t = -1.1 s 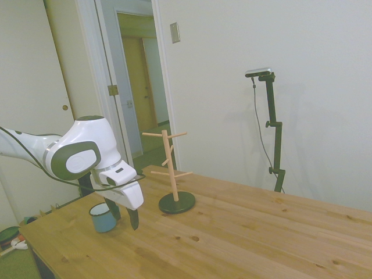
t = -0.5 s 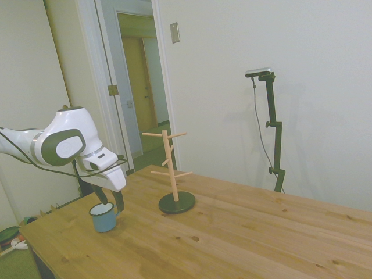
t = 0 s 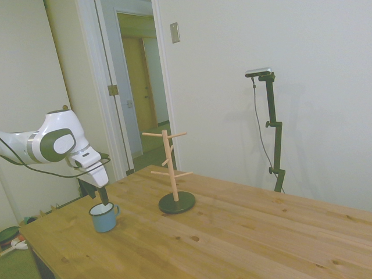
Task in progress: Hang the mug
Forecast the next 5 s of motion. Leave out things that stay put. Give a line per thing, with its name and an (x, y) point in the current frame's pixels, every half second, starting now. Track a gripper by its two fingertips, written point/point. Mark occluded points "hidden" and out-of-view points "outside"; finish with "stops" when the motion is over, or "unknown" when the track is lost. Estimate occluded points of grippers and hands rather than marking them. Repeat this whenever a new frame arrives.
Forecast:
blue enamel mug: (103, 217) (103, 217) (104, 217) (105, 216) (106, 215) (107, 214) (106, 212) (112, 204) (119, 194) (123, 179) (122, 162)
gripper: (106, 202)/(94, 196) (104, 202)/(93, 197) (103, 208)/(93, 203) (106, 209)/(95, 204) (105, 210)/(95, 205) (105, 209)/(98, 205) (103, 207)/(101, 206) (105, 204)/(105, 204) (116, 190)/(116, 190) (120, 174)/(120, 174) (117, 157)/(117, 157)

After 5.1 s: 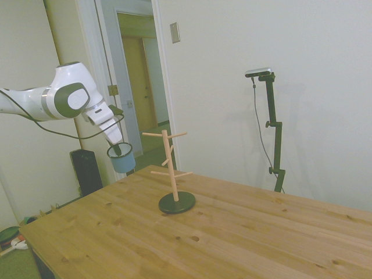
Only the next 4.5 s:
blue enamel mug: (122, 158) (127, 149) (129, 144) (129, 142) (130, 140) (134, 138) (142, 139) (146, 143) (149, 147) (152, 149)
gripper: (119, 154)/(119, 154) (124, 142)/(124, 142) (128, 138)/(128, 138) (130, 136)/(130, 136) (126, 136)/(126, 136) (130, 134)/(130, 134) (138, 136)/(138, 136) (144, 140)/(144, 140) (145, 141)/(145, 141) (147, 143)/(144, 140)

